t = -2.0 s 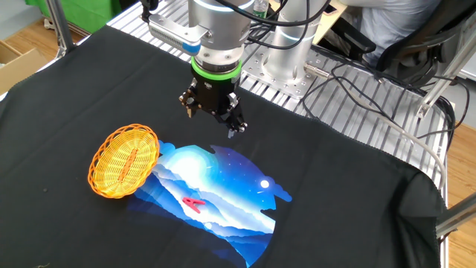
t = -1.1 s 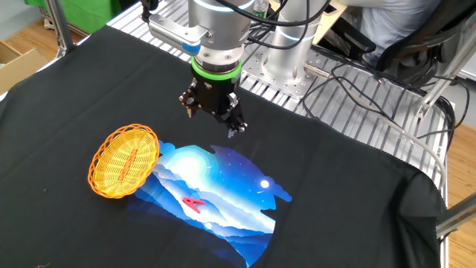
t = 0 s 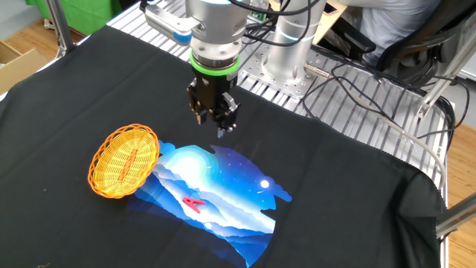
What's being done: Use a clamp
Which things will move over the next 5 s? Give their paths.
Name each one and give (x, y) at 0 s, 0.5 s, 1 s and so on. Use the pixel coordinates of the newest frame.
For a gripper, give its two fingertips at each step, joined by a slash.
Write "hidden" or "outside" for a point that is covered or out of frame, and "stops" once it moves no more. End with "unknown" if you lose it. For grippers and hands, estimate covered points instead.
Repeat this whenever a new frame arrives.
gripper: (223, 135)/(201, 120) (214, 131)/(211, 129) (214, 131)/(210, 129) (214, 131)/(211, 129) (214, 131)/(211, 129) (214, 131)/(211, 129) (212, 144)/(212, 144) (215, 146)/(215, 146) (216, 152)/(216, 152) (214, 160)/(214, 160) (212, 167)/(212, 167)

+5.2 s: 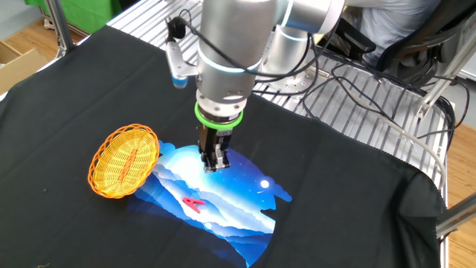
gripper: (209, 172)/(209, 172) (207, 181)/(207, 181) (206, 187)/(206, 187) (205, 190)/(205, 190) (205, 190)/(205, 190) (205, 190)/(205, 190) (205, 191)/(205, 191) (205, 190)/(205, 190) (205, 190)/(205, 190) (205, 192)/(205, 192) (206, 198)/(206, 198)

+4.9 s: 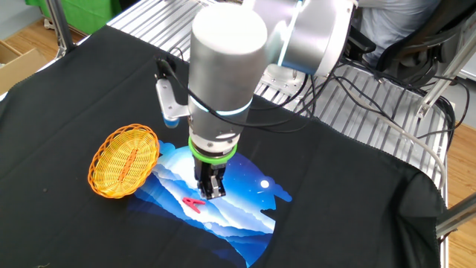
gripper: (206, 196)/(206, 196) (207, 202)/(206, 198) (207, 209)/(206, 201) (207, 211)/(207, 201) (206, 214)/(207, 199) (206, 216)/(207, 201) (204, 216)/(206, 201) (202, 217)/(204, 203) (199, 218)/(202, 203) stops

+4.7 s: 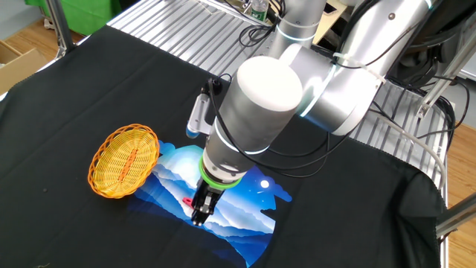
gripper: (196, 220)/(201, 198) (197, 218)/(203, 197) (197, 216)/(204, 195) (196, 216)/(203, 195) (197, 215)/(202, 195) (199, 208)/(200, 204) (199, 209)/(200, 204) (199, 209)/(201, 203) (198, 215)/(202, 196) stops

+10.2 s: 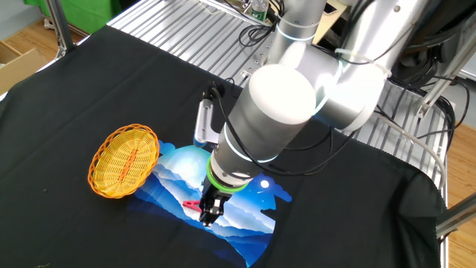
gripper: (203, 218)/(205, 195) (201, 220)/(204, 197) (200, 221)/(203, 198) (198, 222)/(201, 200) (199, 222)/(201, 199) (199, 220)/(201, 202) (199, 218)/(201, 203) (199, 218)/(200, 204) stops

